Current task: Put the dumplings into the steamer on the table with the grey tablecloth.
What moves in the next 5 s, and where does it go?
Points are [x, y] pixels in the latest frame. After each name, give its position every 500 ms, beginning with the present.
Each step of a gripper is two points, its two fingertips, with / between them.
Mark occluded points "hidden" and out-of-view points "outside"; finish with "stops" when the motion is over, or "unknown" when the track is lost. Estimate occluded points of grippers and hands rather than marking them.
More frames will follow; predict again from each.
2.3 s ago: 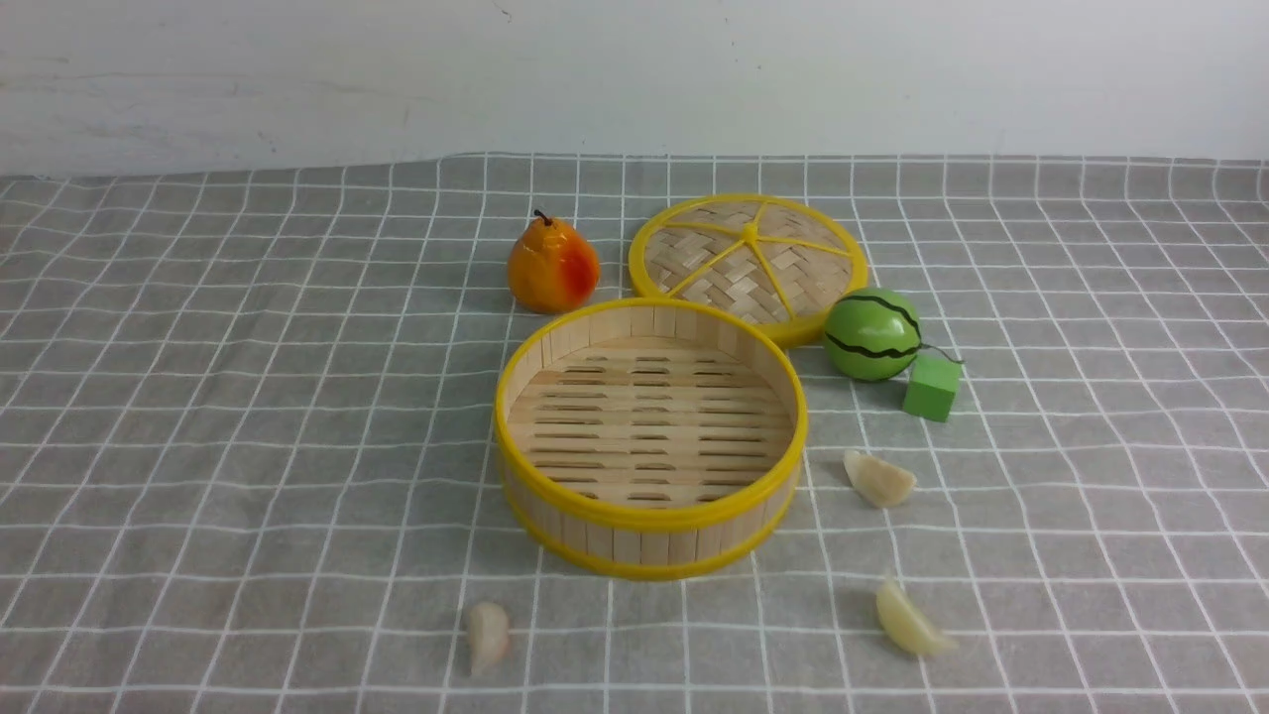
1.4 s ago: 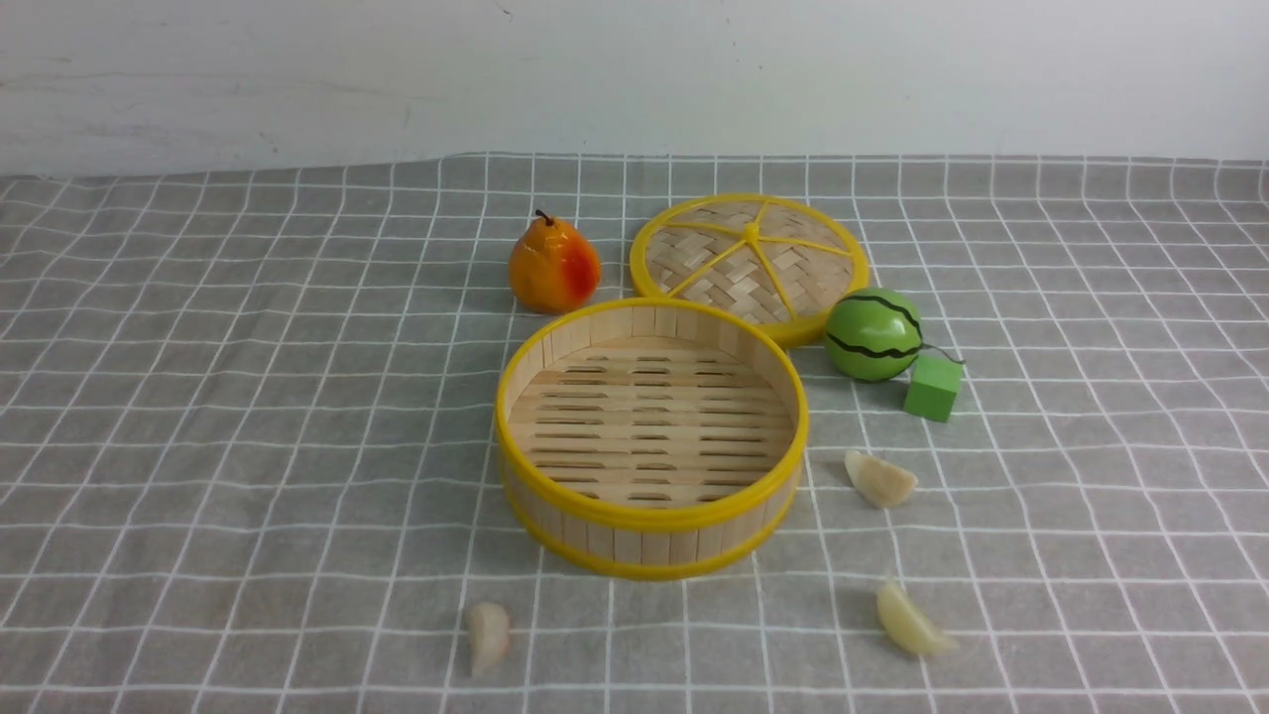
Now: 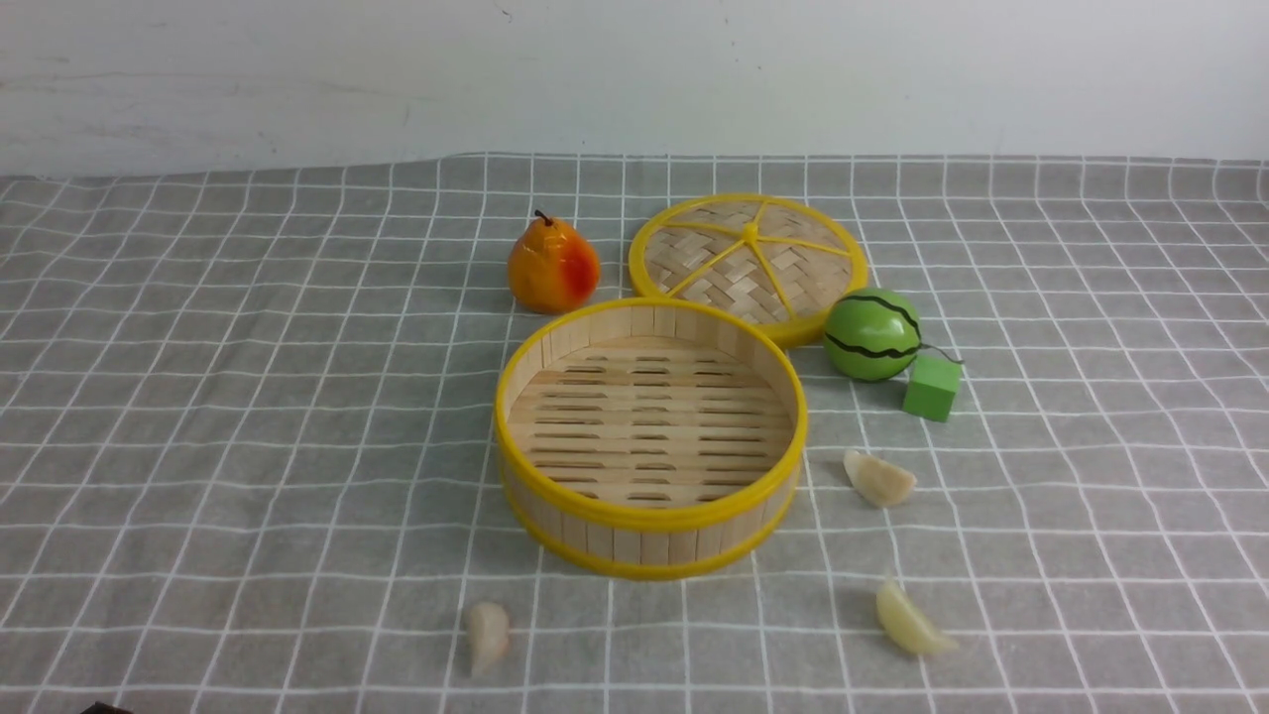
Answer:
pinkish dumpling: [486, 635] [486, 635] [486, 635] [483, 626] [476, 603] [518, 493] [588, 376] [589, 418] stops
pale green dumpling: [910, 621] [910, 621] [910, 621] [910, 621] [910, 621] [910, 621] [910, 621] [910, 621] [910, 621] [914, 627] [873, 613]
robot's left gripper: outside [30, 614]/[34, 614] [225, 617]/[226, 617] [423, 607]/[515, 613] [457, 633]/[516, 638] [502, 445]/[538, 448] [595, 397]/[625, 400] [562, 380]/[638, 386] [472, 100]/[497, 100] [191, 295]/[191, 295] outside
robot's right gripper: outside outside [1174, 520]/[1175, 519] [1131, 559]/[1132, 558] [1133, 549]/[1135, 547] [1129, 542]/[1133, 540] [1133, 554]/[1137, 550] [1103, 568]/[1119, 555] [875, 597]/[931, 545] [878, 631]/[904, 610] [852, 446]/[853, 445]

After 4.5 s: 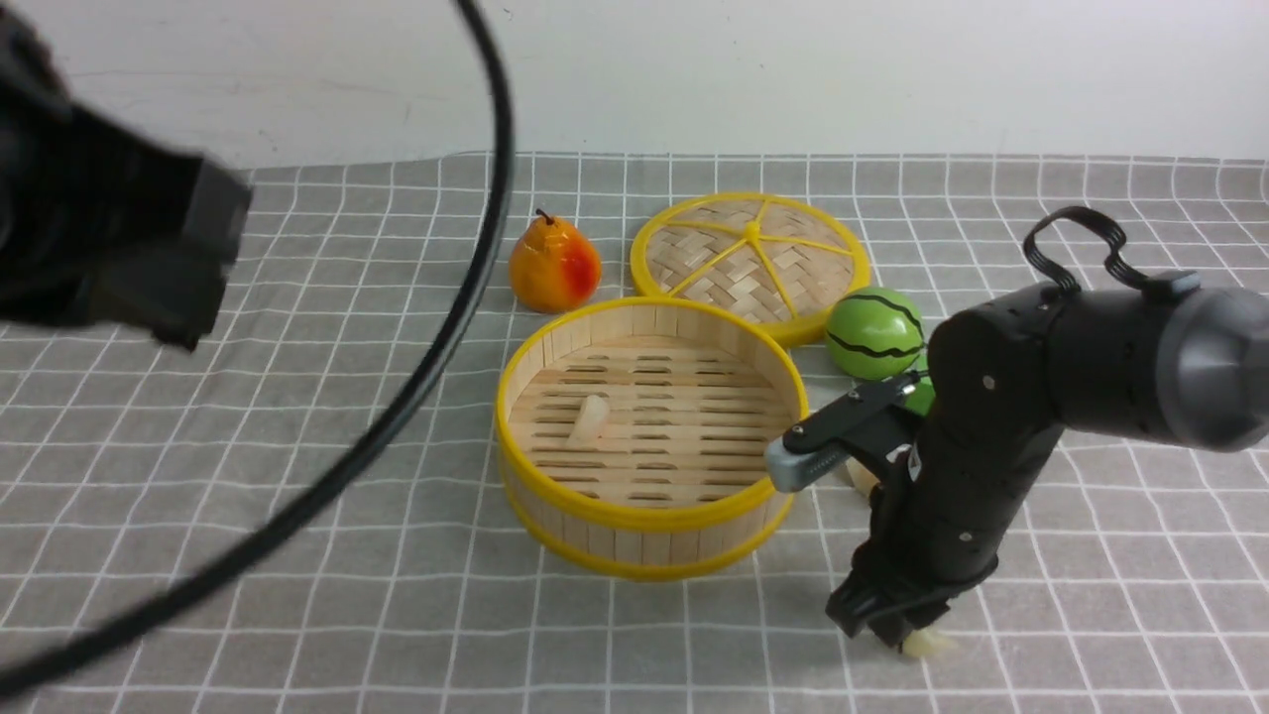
pale green dumpling: [914, 627] [873, 613] [854, 605] [853, 603] [842, 537] [823, 427] [668, 393] [660, 409] stops
robot's left gripper: [191, 295]/[191, 295] outside outside outside outside outside outside outside outside outside outside
robot's right gripper: [878, 631]/[904, 610] [852, 446]/[853, 445] [887, 408]/[889, 407] [849, 577]/[892, 549] [832, 627]/[872, 601] [821, 506]/[855, 486] [645, 389]/[679, 374] [634, 420]/[693, 397] [820, 319]/[882, 286] [886, 470]/[943, 442] [857, 507]/[898, 486]

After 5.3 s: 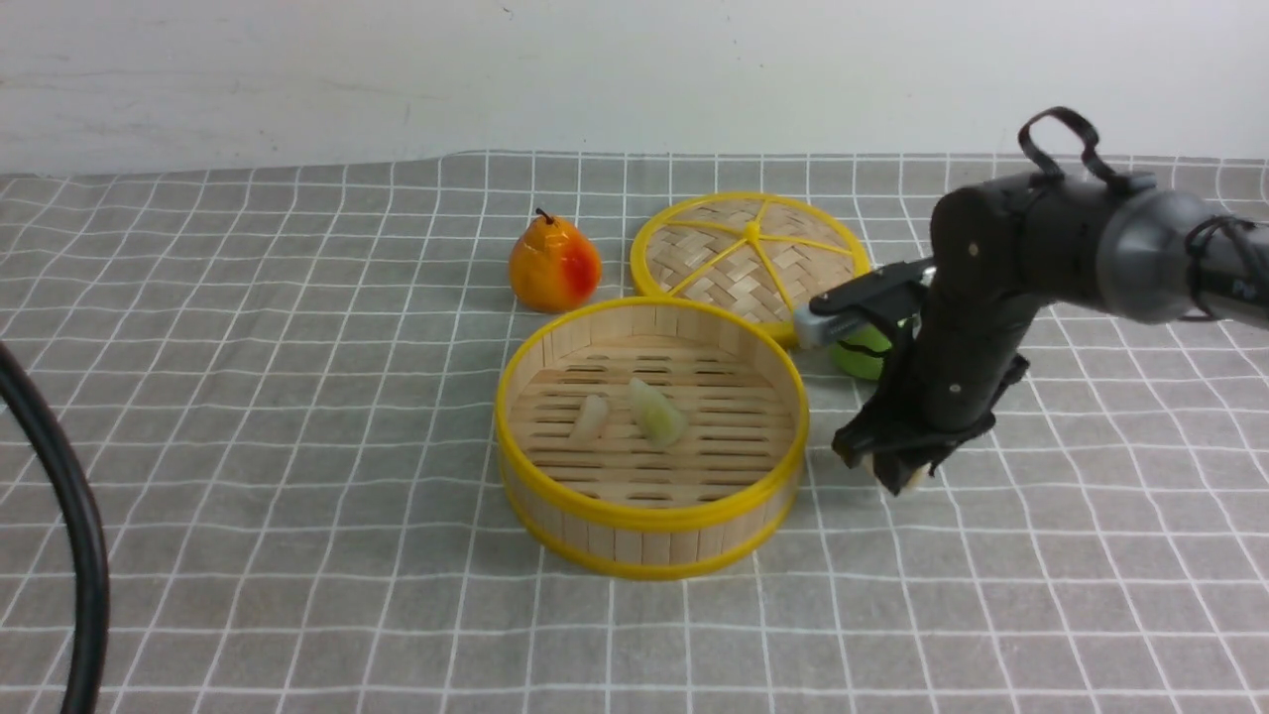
cream white dumpling: [898, 470] [728, 359] [730, 375] [732, 392] [734, 405] stops
robot's left gripper: outside outside outside [14, 662]/[34, 667] [37, 659]/[55, 665] [49, 712]/outside outside stops
robot's right gripper: [885, 479]/[914, 463] [713, 358]/[745, 344] [702, 428]/[754, 407] [789, 287]/[812, 279] [978, 320]/[978, 320] [1122, 316]/[1123, 316] [1118, 358]/[1118, 358] outside outside outside outside

